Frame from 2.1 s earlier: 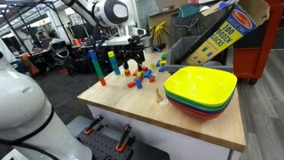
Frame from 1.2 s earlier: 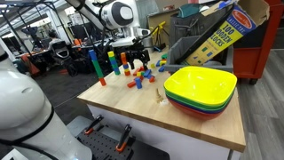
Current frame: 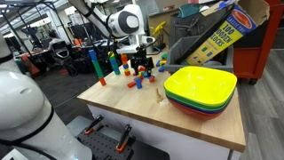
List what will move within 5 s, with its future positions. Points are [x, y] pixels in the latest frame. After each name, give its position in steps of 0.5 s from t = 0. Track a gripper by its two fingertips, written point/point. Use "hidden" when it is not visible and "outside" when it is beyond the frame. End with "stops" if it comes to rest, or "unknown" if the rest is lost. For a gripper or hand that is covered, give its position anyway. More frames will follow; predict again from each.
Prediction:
blue cylinder block: [138, 83] [138, 83] [138, 83] [138, 83] [138, 83] [139, 83] [139, 83] [138, 79] [131, 75] [120, 70] [111, 64]
gripper: [149, 76]/[138, 75] [148, 80]/[138, 77] [150, 84]/[139, 80] [148, 86]/[137, 82] [146, 85]/[135, 81] [143, 85]/[137, 83] [142, 84]/[138, 83] [141, 80]/[137, 79] [134, 77]/[130, 76] [123, 69]/[119, 69] [113, 63]/[109, 63]

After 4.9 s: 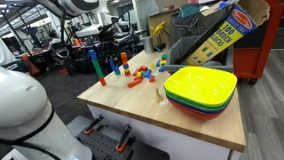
blue cylinder block: [113, 65] [106, 61] [106, 61] [101, 57] [97, 52] [94, 48] [91, 43] [89, 42] [88, 43] [87, 43] [86, 43]
gripper: [116, 65]/[112, 65] [109, 61]/[105, 61] [110, 61]/[105, 61] [105, 56]/[100, 57] [99, 50]/[95, 50] [96, 44]/[91, 45] [94, 42]/[89, 43] [92, 41]/[88, 42] [91, 41]/[87, 42] [89, 42]/[85, 43] [88, 43]/[84, 44]

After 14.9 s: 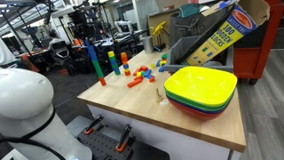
gripper: [92, 45]/[87, 46] [92, 45]/[87, 46] [93, 44]/[86, 45] [94, 42]/[83, 44] [95, 43]/[84, 45] [96, 43]/[85, 45] [97, 43]/[87, 45] [99, 44]/[88, 47] stops

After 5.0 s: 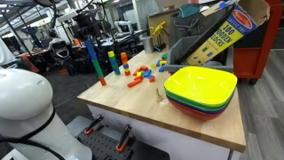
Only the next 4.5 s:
gripper: [99, 45]/[89, 47] [99, 45]/[89, 47] [99, 45]/[89, 48] [99, 46]/[89, 48] [97, 45]/[87, 47] [97, 40]/[87, 41] [103, 30]/[93, 30] [117, 31]/[108, 30] [132, 37]/[123, 37] [134, 47]/[125, 49]

